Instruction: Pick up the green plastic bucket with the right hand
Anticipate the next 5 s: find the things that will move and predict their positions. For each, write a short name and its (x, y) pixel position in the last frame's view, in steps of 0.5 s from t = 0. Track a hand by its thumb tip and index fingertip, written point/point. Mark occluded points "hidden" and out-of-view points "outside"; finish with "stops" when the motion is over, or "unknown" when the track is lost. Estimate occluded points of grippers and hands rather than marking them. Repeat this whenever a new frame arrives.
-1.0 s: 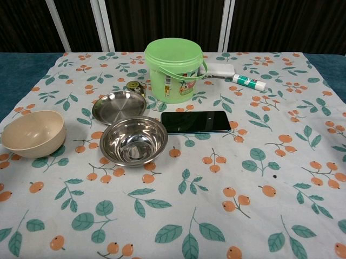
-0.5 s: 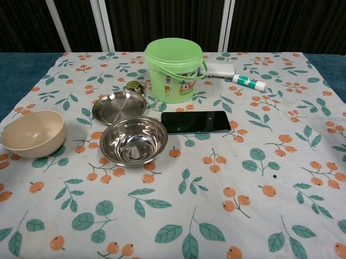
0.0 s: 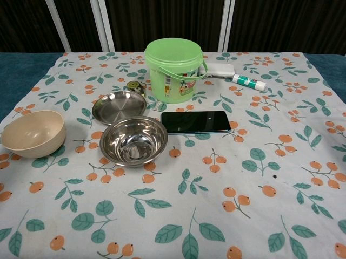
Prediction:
green plastic bucket: (174, 71) (174, 71) (174, 71) (174, 71) (174, 71) (174, 71) (174, 71) (178, 71) (189, 73) (212, 50) (277, 12)
right robot hand: outside outside (318, 95)/(294, 27) (268, 90)/(245, 31) (217, 83)/(198, 39) (190, 81)/(176, 43) (175, 85)/(164, 56) (175, 86)/(166, 57) (179, 79)/(175, 54) (202, 53)/(200, 28) (290, 10)/(286, 4)

